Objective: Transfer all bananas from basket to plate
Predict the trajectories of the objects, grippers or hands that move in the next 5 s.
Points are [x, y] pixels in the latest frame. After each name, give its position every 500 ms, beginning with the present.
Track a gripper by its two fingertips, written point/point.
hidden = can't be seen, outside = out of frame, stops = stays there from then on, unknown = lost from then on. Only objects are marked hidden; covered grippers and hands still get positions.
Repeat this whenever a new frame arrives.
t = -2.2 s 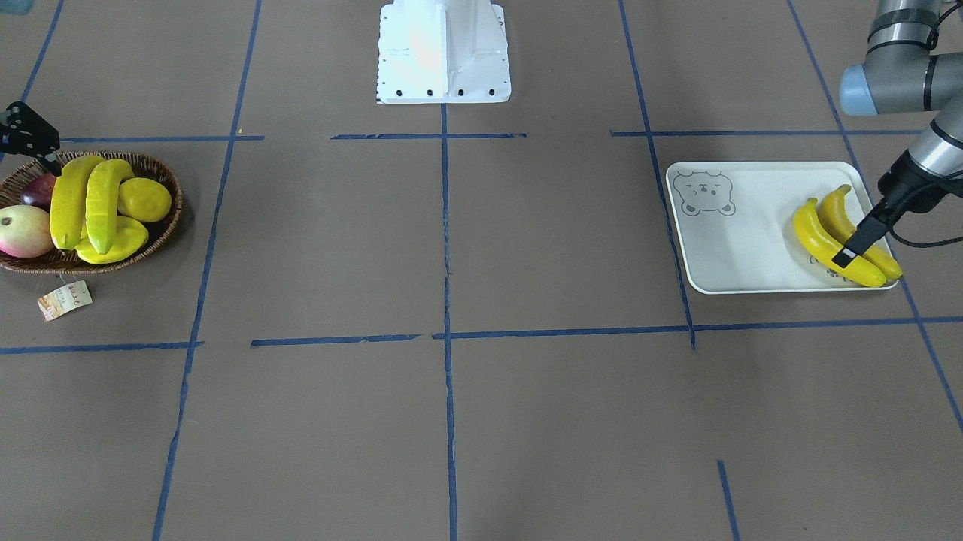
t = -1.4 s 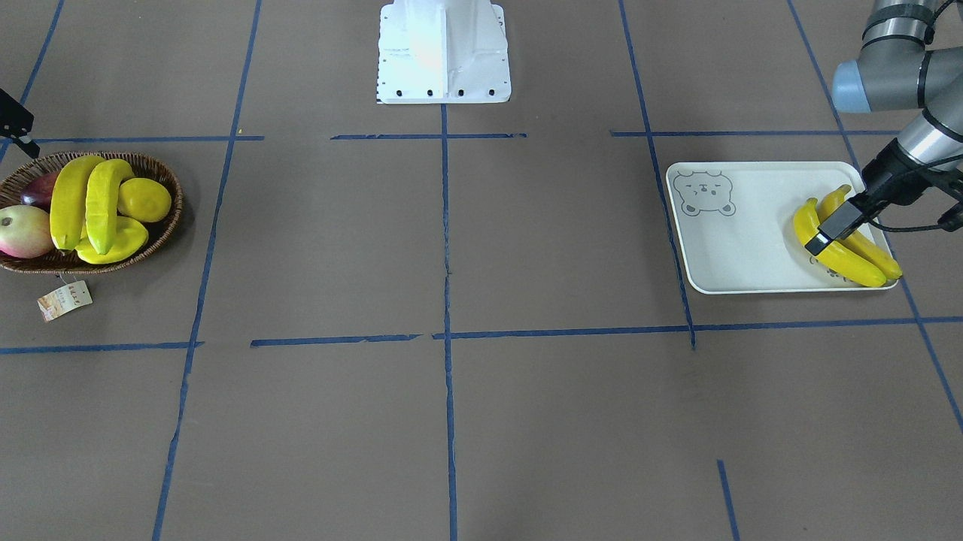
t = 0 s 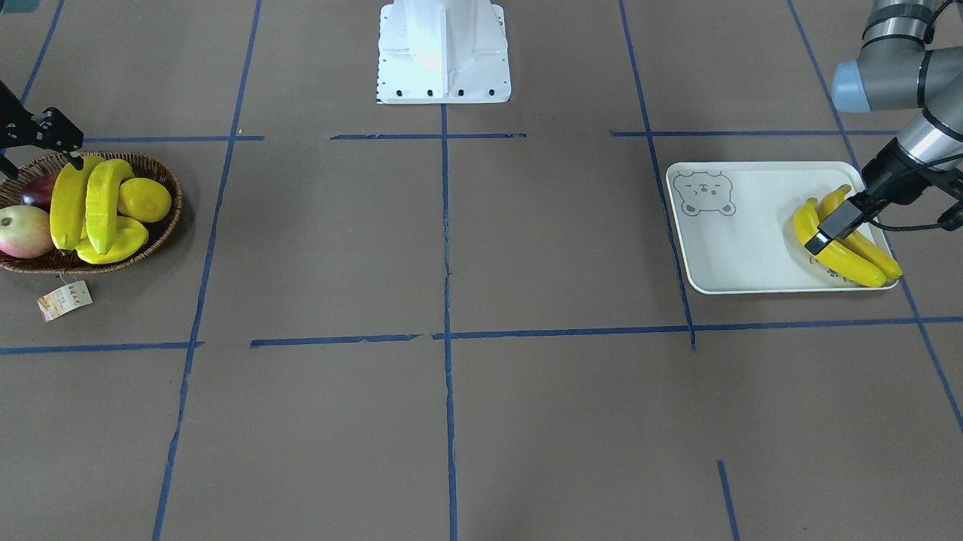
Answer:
yellow banana: [69, 200] [69, 200] [68, 201] [66, 203] [65, 204] [53, 199] [40, 192] [38, 191] [62, 200] [87, 209] [151, 209]
robot's left gripper: [836, 237]/[809, 252] [836, 237]/[810, 251] [836, 237]/[810, 251] [836, 237]/[810, 251] [836, 237]/[810, 252] [835, 238]/[808, 253] [835, 238]/[808, 253] [832, 238]/[805, 251] [822, 238]/[794, 248] [784, 248]/[752, 251] [695, 240]/[658, 231]
robot's right gripper: [79, 167]/[19, 176] [85, 168]/[25, 177] [87, 173]/[28, 182] [97, 178]/[40, 188] [91, 183]/[57, 189] [85, 184]/[62, 188] [72, 174]/[49, 178] [38, 171]/[12, 176] [30, 161]/[4, 165] [74, 183]/[46, 189] [210, 193]/[186, 201]

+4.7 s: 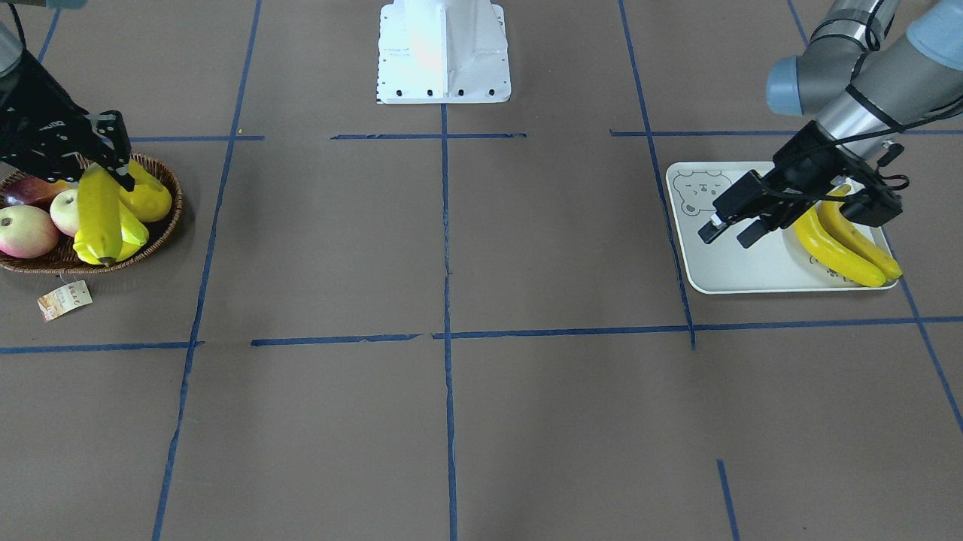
yellow banana: [99, 213] [199, 205] [298, 196] [398, 187] [418, 183] [425, 182] [426, 181] [427, 180] [431, 184] [443, 191] [534, 208]
robot's left gripper: [744, 246]/[709, 243] [655, 232]/[617, 222] [570, 213]/[529, 200] [499, 205]/[454, 190] [464, 199]/[418, 186] [441, 200]/[398, 189] [427, 202]/[401, 196] [421, 202]/[405, 198] [421, 203]/[405, 199] [442, 221]/[426, 220] [527, 257]/[512, 262]
robot's right gripper: [129, 189]/[102, 196] [270, 198]/[247, 208] [358, 184]/[338, 196] [418, 167]/[398, 180] [434, 159]/[415, 172] [439, 157]/[420, 170] [440, 157]/[420, 169] [440, 156]/[420, 169] [450, 143]/[400, 173] [435, 136]/[385, 167] [360, 134]/[310, 163]

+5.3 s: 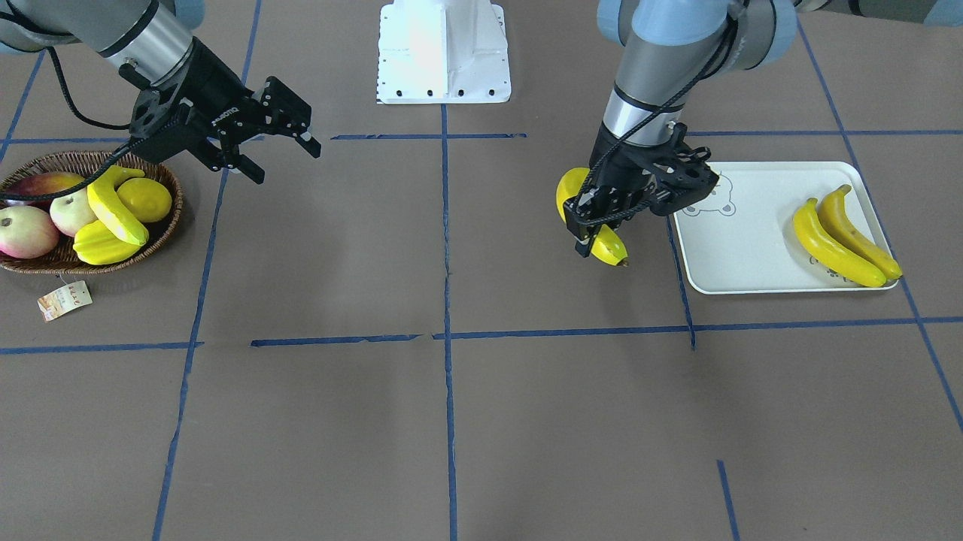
yellow banana: [588, 218] [705, 208] [771, 221] [791, 238] [795, 243] stops
robot's left gripper: [596, 247]/[580, 255] [715, 239]/[701, 249] [797, 242]/[787, 254] [810, 261]/[805, 273] [821, 263]/[816, 275] [830, 256]/[820, 277] [855, 230]/[834, 257] [825, 216]/[793, 233] [816, 214]/[782, 230] [810, 214]/[776, 229] [807, 214]/[773, 229]
robot's right gripper: [318, 156]/[266, 180] [252, 192]/[191, 209] [198, 198]/[133, 216] [194, 198]/[128, 215] [195, 197]/[129, 215] [195, 196]/[129, 214] [171, 188]/[104, 204] [127, 175]/[61, 193] [113, 170]/[50, 187] [116, 172]/[59, 186] [113, 173]/[64, 184]

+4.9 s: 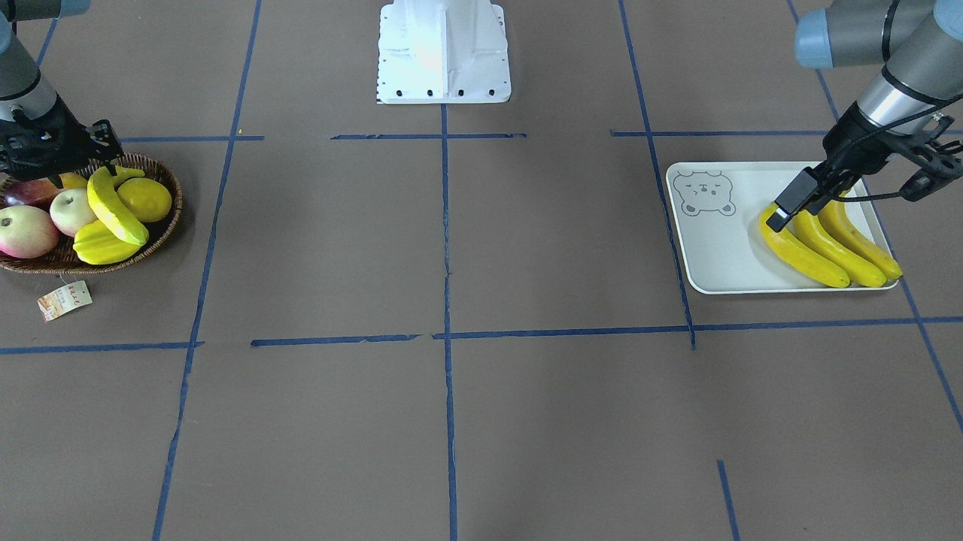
yellow banana: [114, 204] [114, 204] [116, 205] [118, 206] [116, 203] [110, 197] [113, 201] [117, 205] [160, 210] [249, 215] [338, 221]
robot's left gripper: [807, 214]/[773, 229] [807, 214]/[773, 229] [807, 214]/[772, 229] [807, 214]/[772, 229] [807, 214]/[772, 229] [806, 214]/[771, 229] [795, 216]/[760, 229] [754, 213]/[720, 225] [666, 203]/[632, 214] [607, 188]/[570, 194] [544, 180]/[503, 183]
robot's right gripper: [112, 173]/[63, 184] [115, 173]/[67, 184] [115, 175]/[70, 186] [106, 179]/[82, 185] [106, 177]/[83, 183] [100, 170]/[76, 176] [83, 162]/[58, 169] [115, 172]/[90, 181] [162, 187]/[138, 195] [269, 192]/[247, 199] [365, 193]/[343, 198]

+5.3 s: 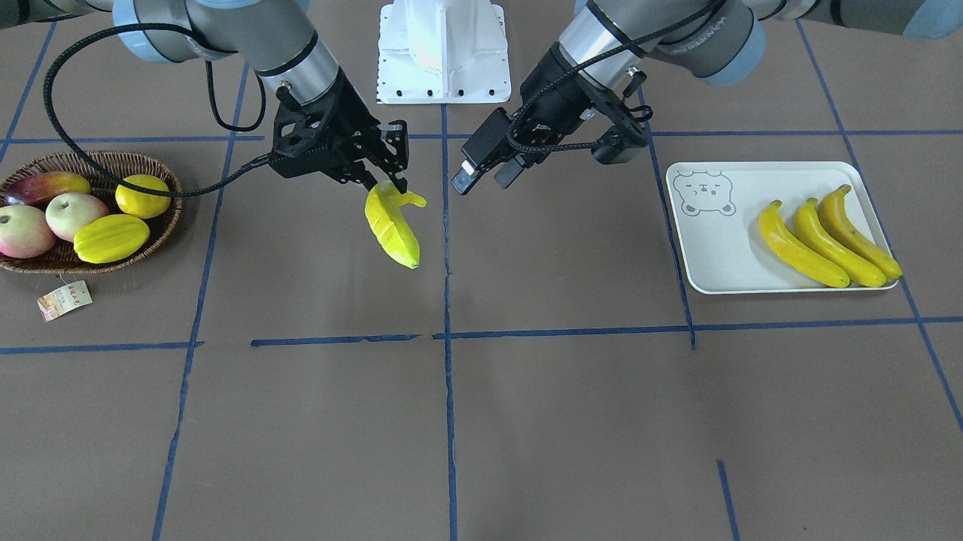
yellow banana: [391, 224] [412, 214] [426, 207] [427, 206] [427, 206] [427, 206] [427, 205] [436, 210] [466, 227] [496, 245] [557, 254]
robot's left gripper: [500, 185]/[461, 190] [464, 196]/[426, 202] [462, 214]/[423, 223] [456, 223]/[417, 235] [449, 230]/[414, 241] [442, 229]/[409, 239] [438, 229]/[408, 237] [432, 230]/[413, 236] [437, 233]/[420, 237] [477, 256]/[463, 262] [578, 280]/[567, 288]
robot's right gripper: [403, 190]/[381, 195] [428, 181]/[407, 186] [435, 175]/[413, 180] [436, 174]/[414, 179] [436, 174]/[414, 179] [436, 174]/[414, 179] [436, 174]/[414, 179] [441, 170]/[408, 179] [447, 161]/[393, 176] [435, 159]/[380, 175] [410, 167]/[355, 181]

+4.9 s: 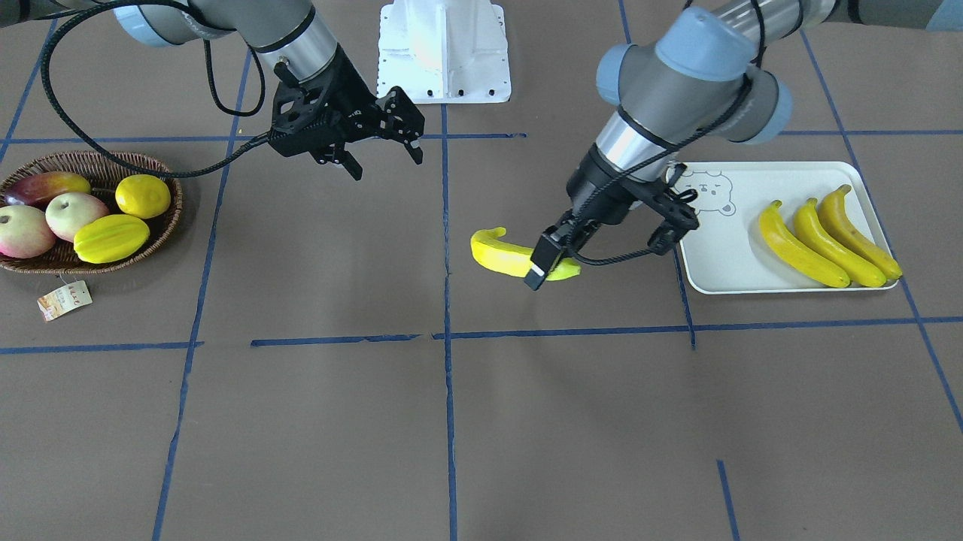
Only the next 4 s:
yellow banana: [519, 258] [678, 238] [720, 236] [746, 237] [762, 239] [760, 242] stops
robot's left gripper: [546, 279]/[534, 287] [699, 263]/[690, 271] [777, 241]/[770, 250] [777, 240]/[769, 250] [785, 252]/[777, 263] [792, 255]/[781, 270] [810, 247]/[781, 266] [906, 243]/[858, 246] outside/[952, 207]
robot's right gripper: [418, 163]/[362, 177] [367, 185]/[310, 198] [278, 204]/[216, 215] [223, 198]/[156, 211] [221, 195]/[153, 209] [221, 194]/[154, 208] [201, 197]/[132, 211] [93, 200]/[19, 219] outside

